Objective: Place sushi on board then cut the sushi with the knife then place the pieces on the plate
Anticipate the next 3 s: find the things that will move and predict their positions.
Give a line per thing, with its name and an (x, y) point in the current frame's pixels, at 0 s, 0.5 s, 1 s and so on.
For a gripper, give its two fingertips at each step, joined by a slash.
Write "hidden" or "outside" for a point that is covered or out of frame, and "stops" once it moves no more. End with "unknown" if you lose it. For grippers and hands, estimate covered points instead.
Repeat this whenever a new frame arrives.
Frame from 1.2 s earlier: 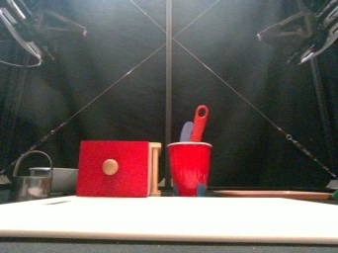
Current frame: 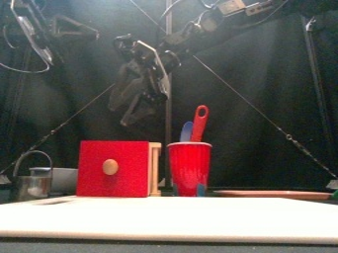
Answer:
dark green sushi roll: hidden hidden hidden hidden hidden (127, 151) (136, 100)
left gripper: (98, 33)/(97, 37) (86, 40)/(86, 44) (81, 45)/(81, 49) (81, 45)/(80, 50) (79, 43)/(78, 47) stops
right gripper: (123, 124)/(111, 108) (137, 139)/(120, 132) (133, 141)/(114, 134) (132, 149)/(110, 143) (128, 155)/(115, 149) (127, 146)/(118, 141) (136, 86)/(130, 85)

